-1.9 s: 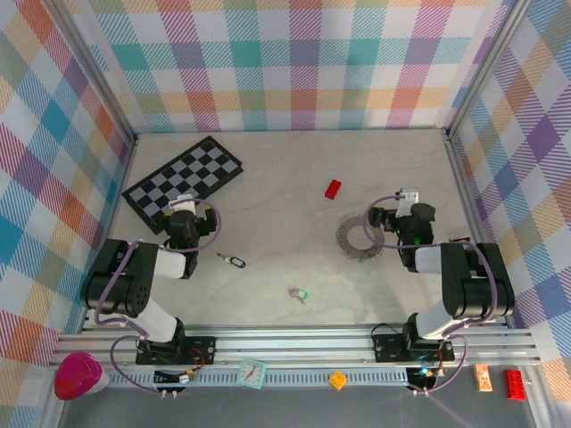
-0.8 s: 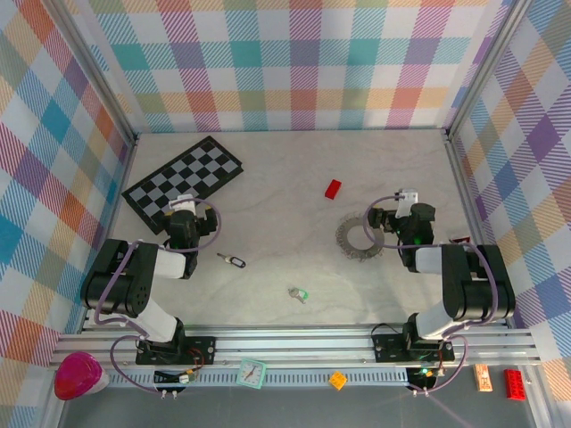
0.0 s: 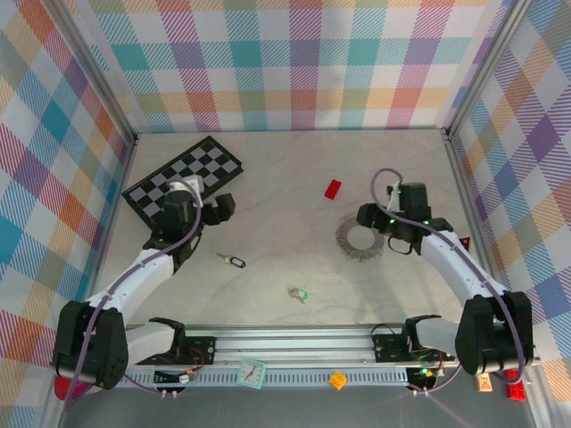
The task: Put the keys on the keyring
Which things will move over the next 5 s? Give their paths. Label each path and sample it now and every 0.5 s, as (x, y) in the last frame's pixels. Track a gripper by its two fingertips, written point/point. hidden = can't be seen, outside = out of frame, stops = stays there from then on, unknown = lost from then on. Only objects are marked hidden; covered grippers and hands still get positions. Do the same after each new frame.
large metal keyring disc with small rings: (360, 237) (360, 237) (360, 237) (360, 237) (360, 237) (360, 237) (360, 237) (354, 233) (341, 220) (325, 214) (310, 219)
robot's left gripper: (201, 201)/(229, 196) (265, 218)/(290, 220) (272, 221)/(297, 222) (274, 219)/(299, 220) (274, 219)/(299, 220) (274, 218)/(299, 220) (276, 218)/(301, 220) (273, 216)/(299, 218) (279, 198)/(301, 214) (284, 182)/(293, 195) (287, 185)/(292, 196)
robot's right gripper: (360, 215)/(379, 222) (361, 234)/(380, 237) (375, 239)/(390, 244) (376, 245)/(384, 249) (380, 247)/(386, 251) (381, 249)/(385, 251) (381, 249)/(381, 250) (373, 240)/(373, 240) (354, 214)/(355, 214) (329, 191)/(329, 191) (301, 192)/(301, 191)

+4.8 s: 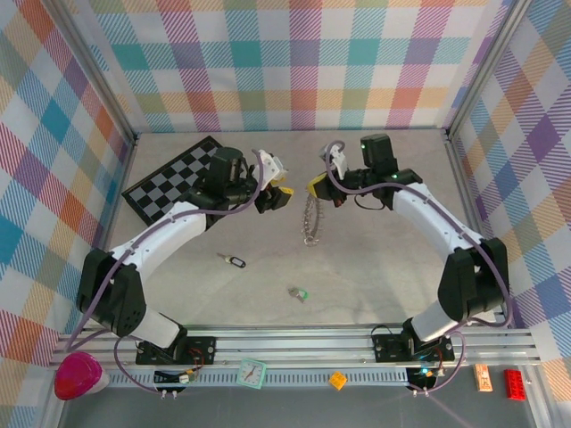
large metal keyring disc with small rings: (312, 218) (307, 221) (302, 224) (296, 231) (294, 231) (291, 238) (291, 242) (292, 243) (293, 242) (292, 235) (282, 225)
robot's left gripper: (285, 180)/(292, 192) (288, 205)/(291, 212) (292, 212)/(294, 219) (293, 219)/(293, 219) (292, 220)/(292, 220) (293, 225)/(293, 225) (293, 225)/(293, 225) (292, 225)/(292, 228) (293, 226)/(293, 228) (292, 223)/(292, 223) (280, 209)/(280, 209)
robot's right gripper: (308, 189)/(308, 188) (296, 196)/(296, 196) (293, 211)/(293, 211) (291, 216)/(291, 215) (303, 223)/(305, 211) (300, 226)/(301, 218) (295, 227)/(295, 223) (294, 227)/(294, 227) (295, 230)/(295, 229) (299, 229)/(300, 221) (309, 239)/(314, 234)

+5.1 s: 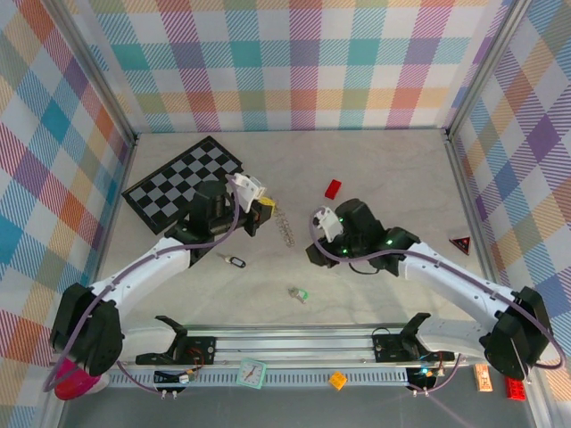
large metal keyring disc with small rings: (280, 223) (261, 221) (253, 226) (254, 229) (256, 232) (258, 233) (262, 235) (273, 246) (285, 259) (289, 265) (291, 269)
key with green tag: (298, 294) (298, 294) (298, 294) hidden hidden hidden (291, 284) (305, 273) (305, 270) (299, 264) (295, 259)
robot's left gripper: (275, 205)/(275, 205) (258, 207)/(258, 207) (252, 214)/(252, 214) (251, 213)/(251, 213) (251, 215)/(251, 215) (253, 216)/(253, 216) (256, 218)/(256, 218) (273, 233)/(273, 233) (283, 247)/(283, 247) (289, 255)/(289, 255) (290, 256)/(290, 256)
robot's right gripper: (306, 253)/(312, 248) (297, 289)/(304, 284) (300, 294)/(303, 284) (293, 299)/(294, 289) (289, 294)/(290, 285) (290, 291)/(291, 290) (289, 285)/(289, 284) (310, 267)/(311, 267) (307, 266)/(307, 265) (298, 263)/(299, 262) (296, 256)/(297, 255)

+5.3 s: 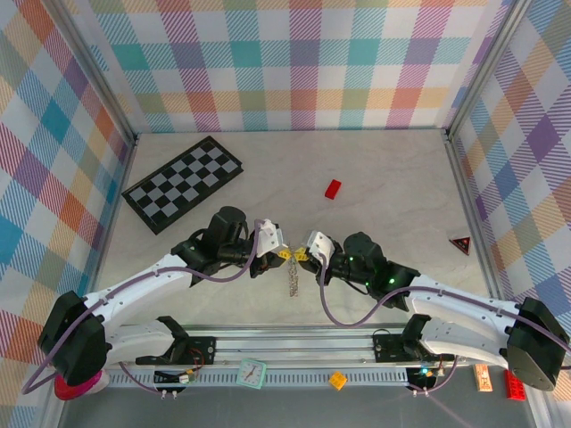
robot's right gripper: (296, 254)/(296, 254) (298, 251)/(298, 250) (304, 251)/(310, 241) (306, 264)/(309, 253) (303, 261)/(304, 253) (301, 259)/(301, 258) (302, 253)/(303, 252) (298, 257)/(298, 256) (306, 254)/(308, 244) (304, 260)/(305, 254) (304, 258)/(304, 258)

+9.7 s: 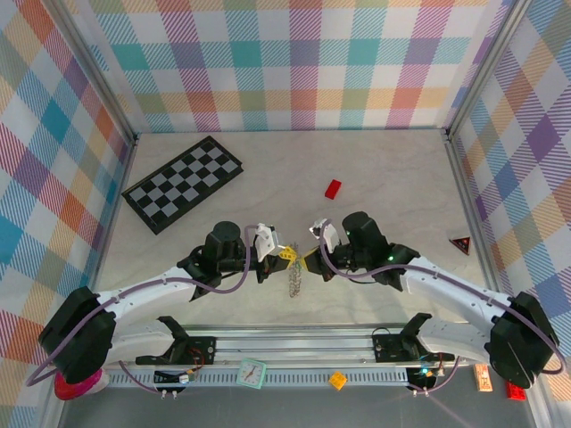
robot's right gripper: (302, 261)/(302, 260) (304, 260)/(309, 251) (307, 264)/(311, 252) (302, 265)/(304, 254) (302, 261)/(302, 260) (303, 265)/(303, 264) (300, 266)/(300, 263) (306, 269)/(307, 258) (300, 264)/(301, 255) (300, 262)/(300, 261) (303, 259)/(303, 258)

